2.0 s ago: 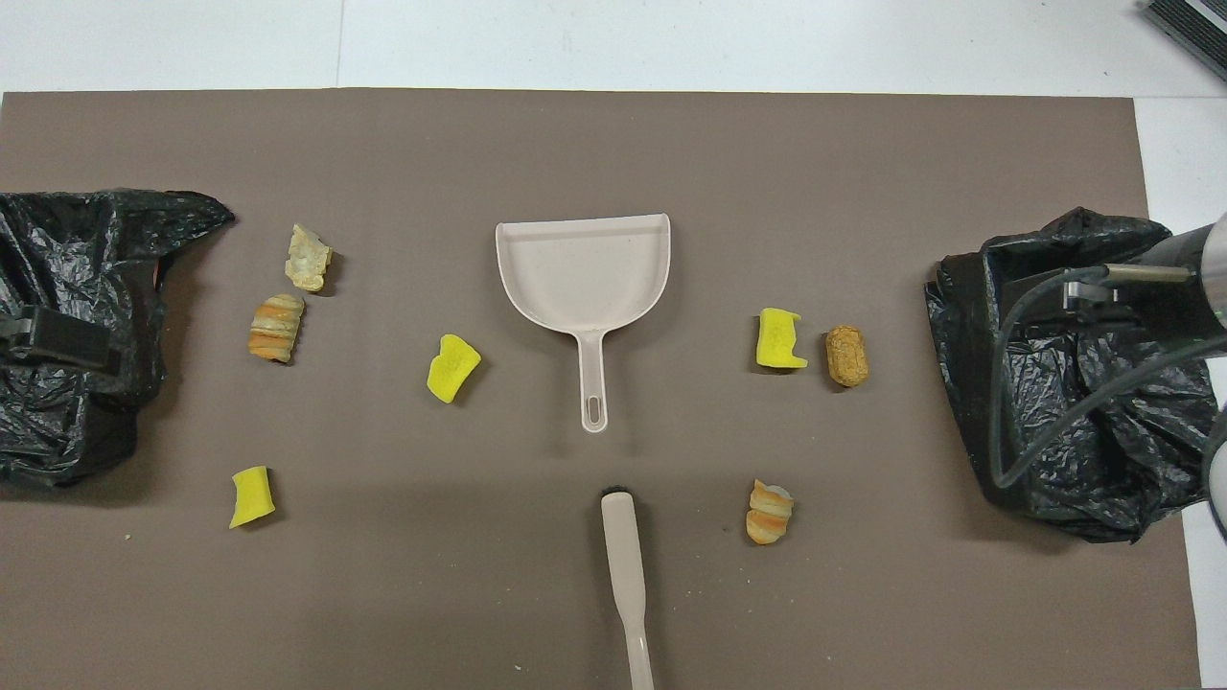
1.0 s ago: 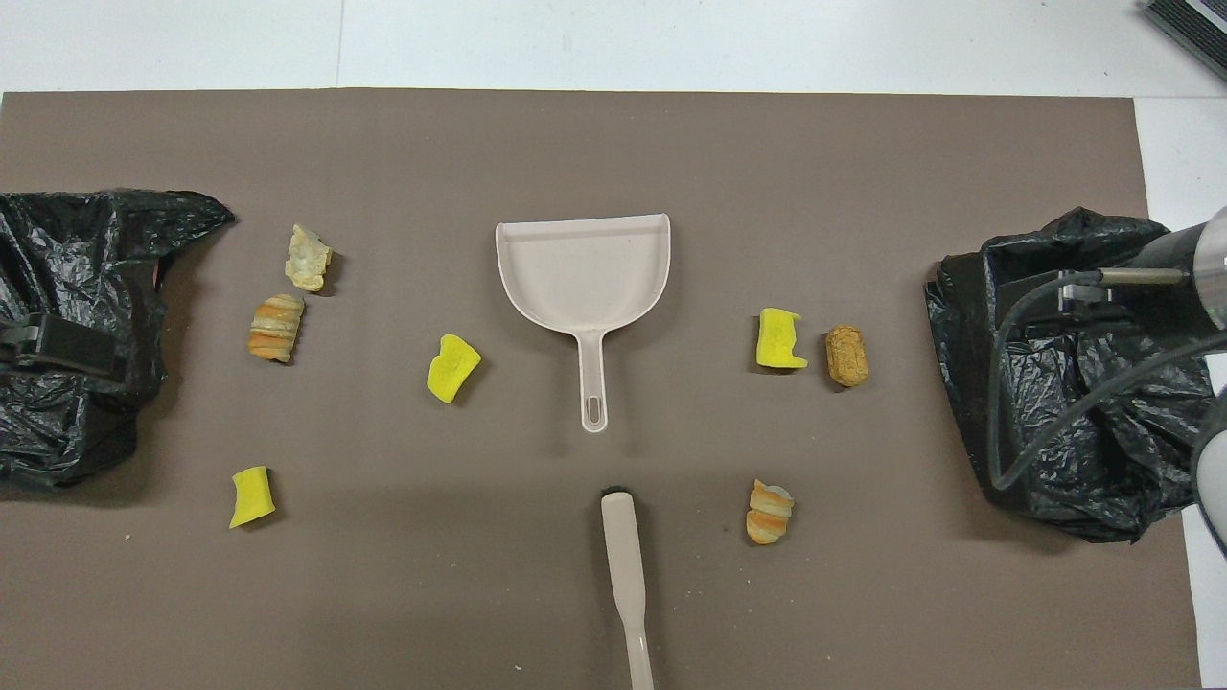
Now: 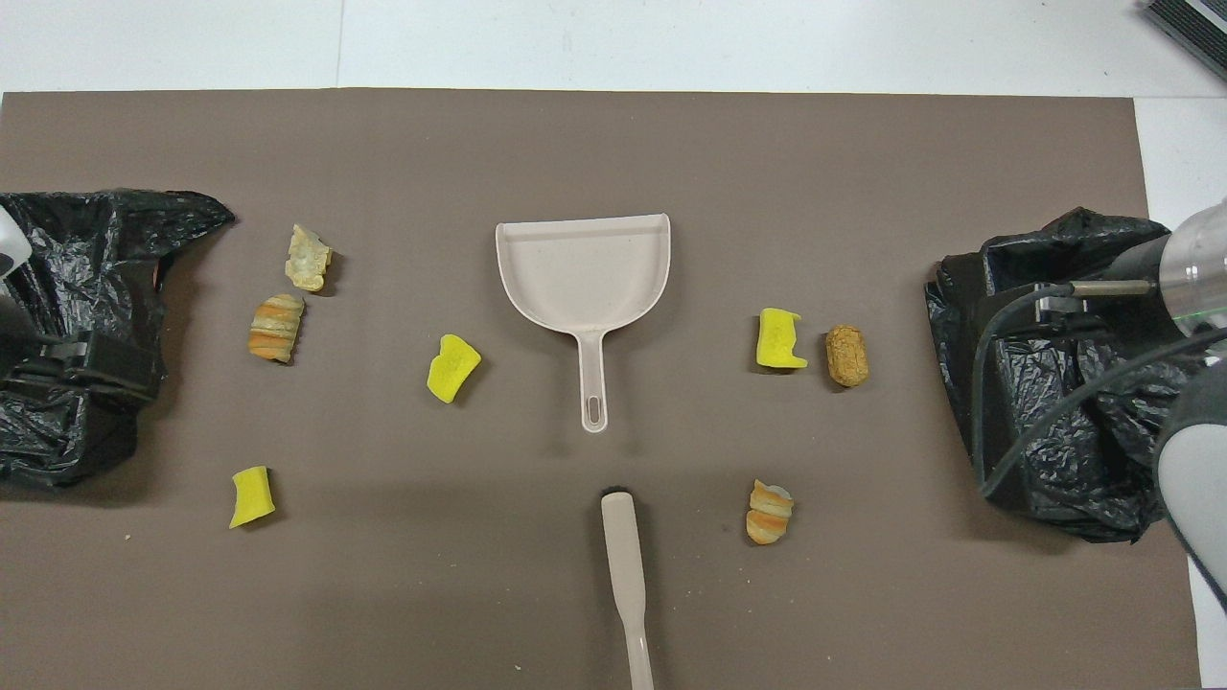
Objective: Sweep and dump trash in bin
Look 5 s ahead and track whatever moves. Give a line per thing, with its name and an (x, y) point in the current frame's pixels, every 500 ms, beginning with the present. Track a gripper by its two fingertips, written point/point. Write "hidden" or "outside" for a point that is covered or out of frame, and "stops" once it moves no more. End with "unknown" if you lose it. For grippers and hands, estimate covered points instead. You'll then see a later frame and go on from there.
beige dustpan: (585, 286) (585, 286) (585, 286) (585, 286) (585, 286) (585, 286) (585, 286) (586, 281) (589, 261) (603, 253) (625, 292)
beige hand brush: (629, 602) (629, 602) (629, 602) (629, 602) (629, 602) hidden hidden hidden hidden (510, 584) (376, 519)
robot's left gripper: (149, 386)/(44, 389) (271, 441)/(184, 433) (419, 493)/(343, 467) (565, 559)/(486, 545) (656, 631)/(579, 623) (676, 638)/(604, 633) (672, 646)/(598, 642) (647, 642)/(619, 642) (612, 656)/(592, 656) (530, 624)/(508, 627) (397, 541)/(375, 549)
robot's right gripper: (1092, 332)/(986, 328) (1090, 326)/(984, 324) (1044, 306)/(941, 307) (849, 282)/(759, 280) (697, 306)/(614, 305) (614, 343)/(539, 347) (626, 377)/(557, 380) (617, 386)/(577, 388) (616, 384)/(593, 389) (702, 327)/(683, 343) (741, 306)/(735, 330)

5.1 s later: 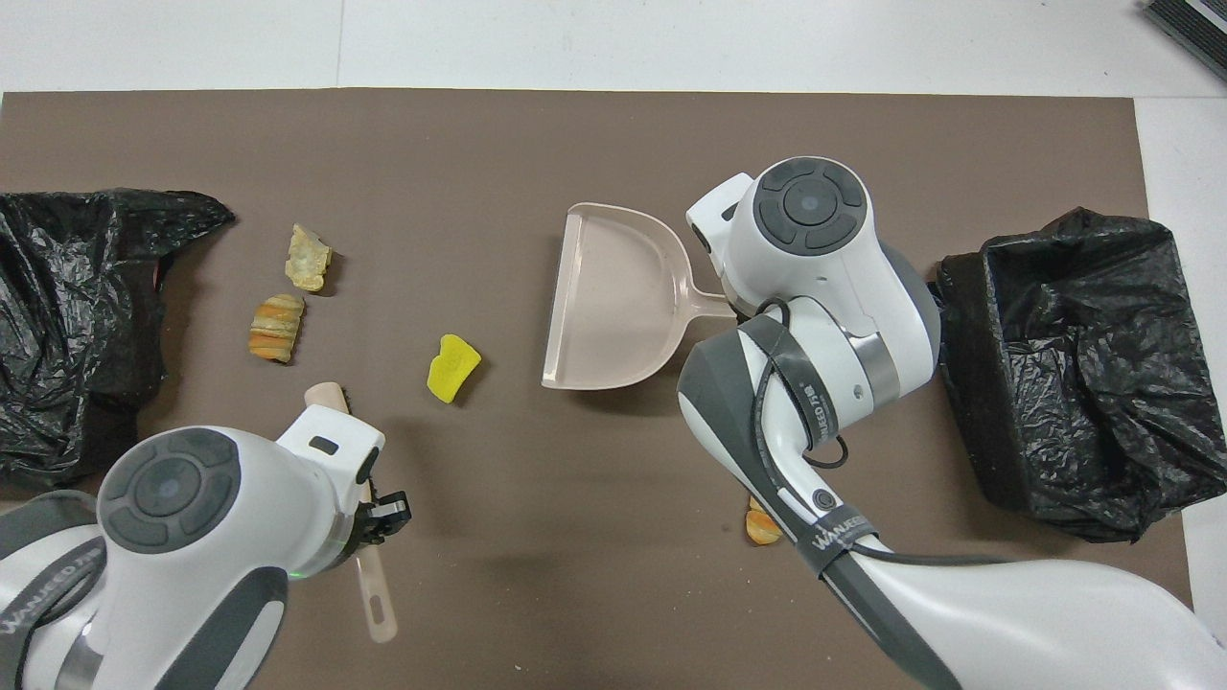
beige dustpan: (629, 299) (612, 309) (585, 330) stops
beige hand brush: (351, 506) (225, 506) (229, 539) (311, 495) (403, 448) (443, 428) (434, 395) (343, 361) (236, 320) (248, 307) (334, 328)
yellow sponge piece: (453, 366) (453, 366) (453, 366) (453, 366) (460, 363) (517, 349) (571, 345) (596, 343) stops
yellow and green sponge piece: hidden (251, 496) (259, 492) (323, 459) (421, 408) (504, 398) (561, 389) (587, 385) stops
pale pastry piece: (307, 259) (307, 259) (307, 259) (307, 259) (307, 259) (307, 259) (307, 259) (307, 259) (307, 259) (332, 262) (391, 271)
striped croissant piece: (276, 328) (276, 328) (276, 328) (276, 328) (276, 328) hidden hidden hidden (276, 328) (302, 338) (345, 357)
robot's left gripper: (375, 531)/(353, 540) (242, 530)/(218, 541) (244, 572)/(222, 583) (326, 518)/(306, 526) (420, 470)/(400, 475) (532, 471)/(513, 472) (528, 438)/(508, 439) (352, 396)/(331, 398) (193, 360)/(170, 357) (221, 343)/(201, 338) (339, 360)/(320, 356)
robot's right gripper: (749, 301)/(746, 325) (725, 280)/(727, 303) (690, 291)/(694, 314) (691, 293)/(695, 316) (692, 294)/(696, 316) (694, 295)/(697, 317) (694, 295)/(698, 318) (694, 295)/(698, 318) (700, 306)/(701, 328) stops

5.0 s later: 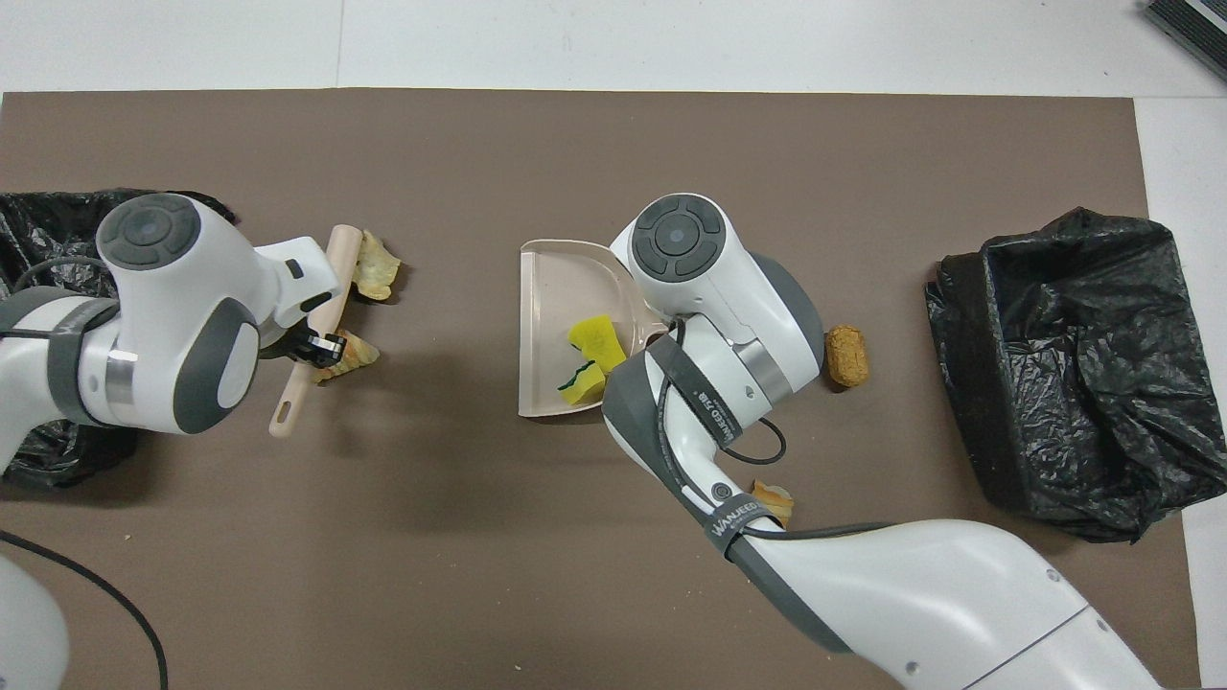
beige dustpan: (589, 328) (589, 328) (589, 328) (589, 328) (589, 328) (589, 327) (589, 326) (590, 325) (604, 307) (645, 273) (828, 231)
beige hand brush: (318, 322) (490, 383) (512, 408) (384, 433) (330, 455) (379, 445) (455, 443) (515, 439) (495, 442) (444, 464) (510, 540)
yellow sponge piece: (598, 343) (598, 343) (617, 337) (617, 337) (617, 337) (617, 337) (620, 335) (619, 323) (627, 301) (664, 273) (847, 233)
yellow and green sponge piece: (583, 383) (583, 383) (583, 383) (583, 383) (583, 383) (583, 383) (583, 381) (588, 379) (602, 360) (635, 326) (818, 292)
pale pastry piece: (376, 266) (542, 320) (567, 331) (564, 324) (564, 324) (564, 323) (571, 321) (581, 290) (600, 247) (642, 213) (818, 165)
striped croissant piece: (345, 357) hidden hidden hidden (363, 366) (392, 335) (490, 329) (555, 319) (581, 291) (617, 258) (791, 219)
robot's left gripper: (323, 357)/(304, 353) (497, 416)/(479, 414) (521, 438)/(502, 440) (396, 456)/(375, 462) (352, 482)/(333, 492) (404, 470)/(385, 476) (451, 473)/(433, 470) (536, 473)/(518, 465) (487, 455)/(468, 450) (442, 500)/(420, 499) (525, 572)/(504, 574)
robot's right gripper: (702, 311)/(701, 334) (702, 312)/(701, 334) (702, 312)/(701, 334) (702, 312)/(702, 334) (702, 312)/(702, 334) (702, 312)/(702, 335) (703, 313)/(702, 336) (703, 313)/(702, 336) (714, 306)/(713, 329) (763, 274)/(759, 298) (965, 233)/(962, 260)

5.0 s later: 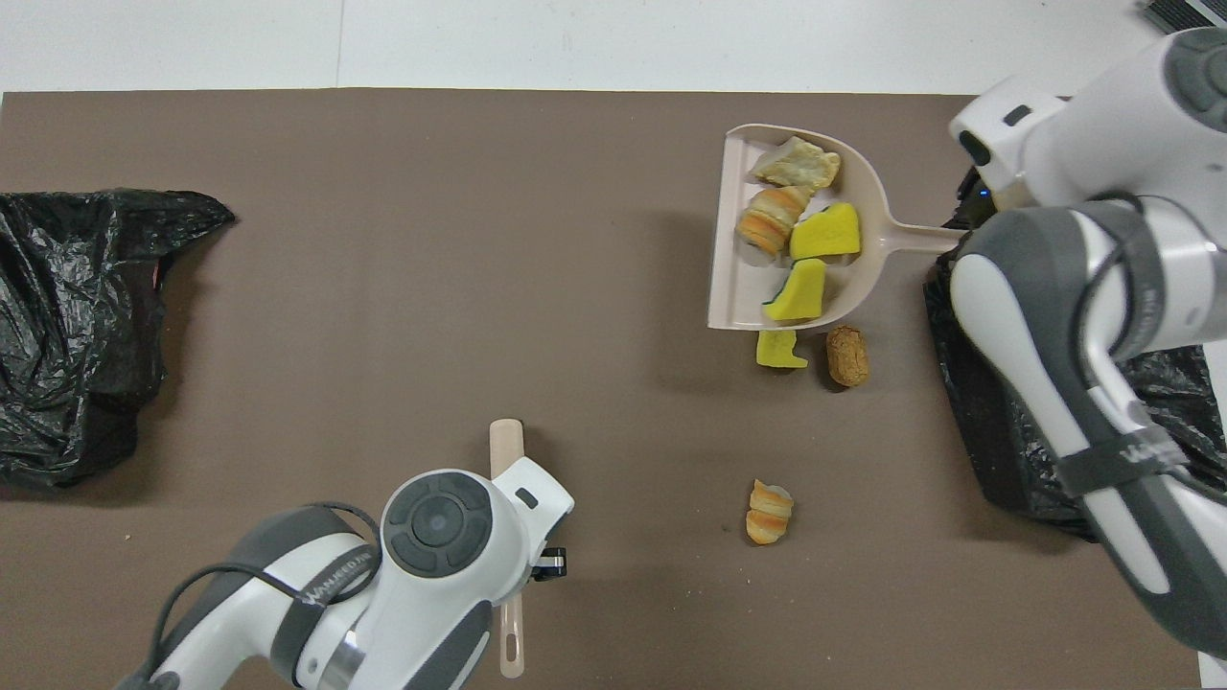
beige dustpan: (807, 230) (1026, 238) (1155, 314) (1148, 363) (1206, 352) (1189, 345) (1098, 312) (854, 281) (709, 205) (605, 176) (555, 202)
beige hand brush: (508, 539) (523, 558) (539, 556) stops
yellow sponge piece: (826, 232) (1042, 240) (1178, 306) (1150, 344) (1159, 363) (1117, 372) hidden hidden (1125, 368) stops
yellow and green sponge piece: (798, 291) (1013, 303) (1150, 372) (1127, 414) (1088, 434) (1083, 471) hidden (1083, 471) stops
pale pastry piece: (798, 165) (1013, 169) (1131, 244) (1076, 303) (1065, 329) (1045, 292) hidden hidden (1045, 291) stops
striped croissant piece: (771, 219) (982, 226) (1108, 300) (1066, 360) (1051, 395) (1051, 395) (1051, 395) hidden (1051, 395) stops
robot's left gripper: (517, 567)/(496, 568) (539, 587)/(518, 589) (560, 578)/(487, 586) (490, 512)/(409, 519) (369, 445)/(285, 442) (232, 380)/(148, 384) (153, 352)/(55, 358) (140, 342)/(36, 345) (174, 345)/(71, 343) stops
robot's right gripper: (942, 235)/(939, 261) (1187, 247)/(1184, 275) outside outside outside outside outside (1008, 299)/(997, 329) (773, 286)/(752, 304) (633, 284)/(608, 288) (563, 314)/(539, 315)

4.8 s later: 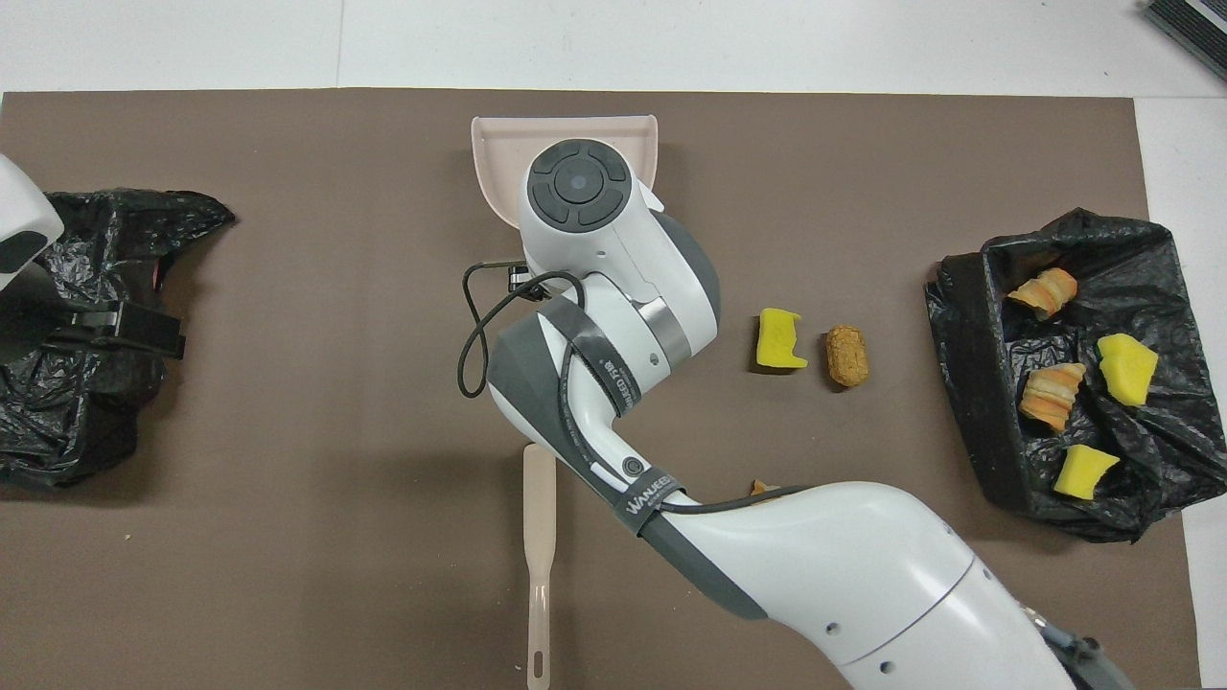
beige dustpan: (566, 190) (539, 222) (539, 222) (539, 222) (539, 222) (539, 222) (539, 222) (537, 222) (548, 211) (537, 204) (526, 205)
beige hand brush: (539, 556) (539, 556) (539, 556) (539, 556) (539, 556) (538, 556) (537, 555) (594, 530) (714, 544) (761, 555) (747, 548)
small striped croissant piece: (769, 512) hidden (769, 512) (769, 512) (769, 512) (769, 512) (769, 512) (769, 512) hidden (762, 506) (746, 492)
robot's left gripper: (171, 345)/(69, 343) (172, 346)/(69, 343) (171, 345)/(68, 344) (170, 345)/(67, 343) (182, 349)/(80, 345) (340, 335)/(255, 320) (495, 331)/(421, 316) (598, 337)/(533, 335) (566, 315)/(540, 315) (537, 298)/(512, 298) (530, 308)/(497, 308)
robot's right gripper: (583, 298)/(559, 299) (556, 320)/(531, 321) (592, 299)/(518, 296) (612, 409)/(526, 409) (579, 544)/(500, 545) (562, 609)/(506, 607) (543, 618)/(523, 618) (579, 594)/(558, 590) (701, 607)/(681, 597) (774, 640)/(755, 626) (742, 633)/(724, 620)

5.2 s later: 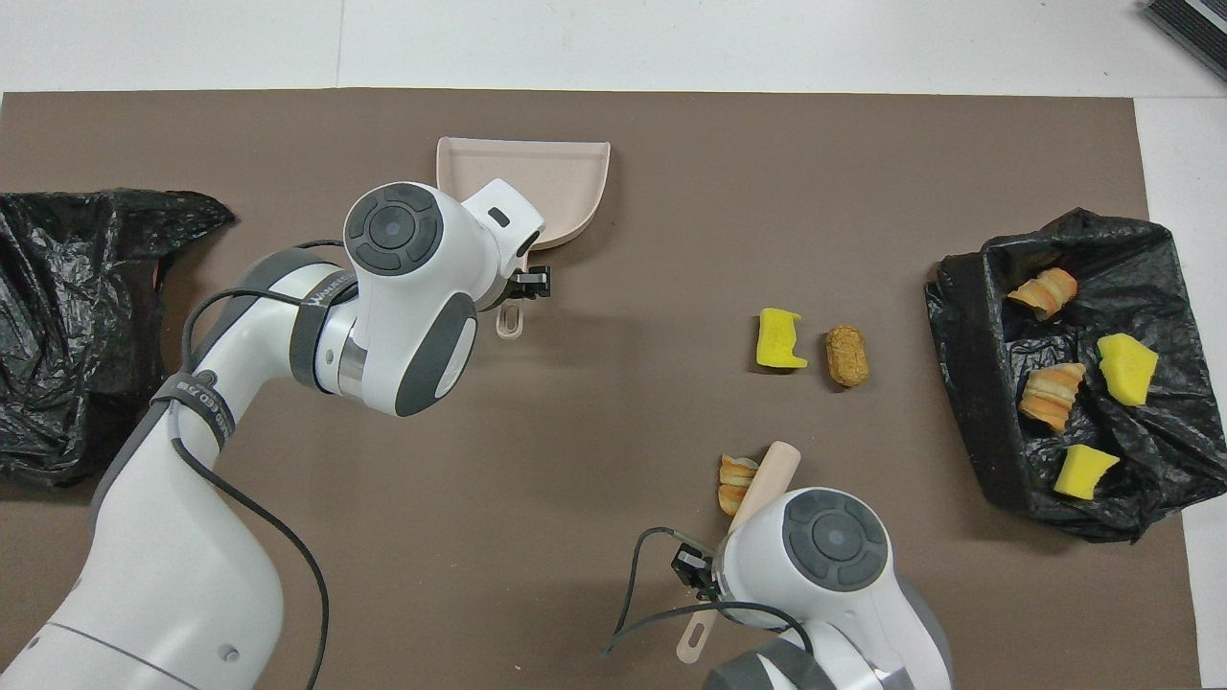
beige dustpan: (521, 205) (512, 201) (512, 222) (471, 248) (474, 310) (545, 383) (580, 404) (579, 403) (570, 402) (559, 398) (554, 397)
beige hand brush: (740, 544) (715, 438) (821, 388) (886, 387) (857, 406) (760, 418) (677, 431) (636, 428) (714, 355) (685, 355) hidden
notched yellow sponge piece: (778, 339) (775, 330) (774, 330) (774, 330) (752, 321) (697, 301) (655, 290) (654, 289) (650, 291) (636, 304) (571, 343)
brown bread nugget: (846, 355) hidden hidden (846, 355) (806, 362) (710, 379) (637, 391) (581, 400) (570, 397) (558, 395) (548, 397)
small striped croissant piece: (738, 485) (708, 441) (707, 441) (707, 441) (707, 441) (707, 441) hidden hidden (688, 447) hidden hidden
robot's left gripper: (529, 287)/(479, 288) (517, 276)/(494, 277) (490, 299)/(466, 294) (388, 306)/(367, 292) (365, 363)/(353, 342) (445, 421)/(438, 398) (486, 439)/(481, 415) (486, 436)/(481, 412) (473, 430)/(468, 407) (456, 433)/(449, 410) (459, 437)/(452, 414)
robot's right gripper: (721, 603)/(703, 592) (697, 495)/(679, 485) (805, 451)/(784, 442) (916, 445)/(894, 441) (880, 464)/(860, 465) (775, 473)/(756, 475) (697, 486)/(678, 489) (655, 490)/(636, 494) (742, 403)/(723, 407) (727, 350)/(709, 354) (687, 476)/(668, 481)

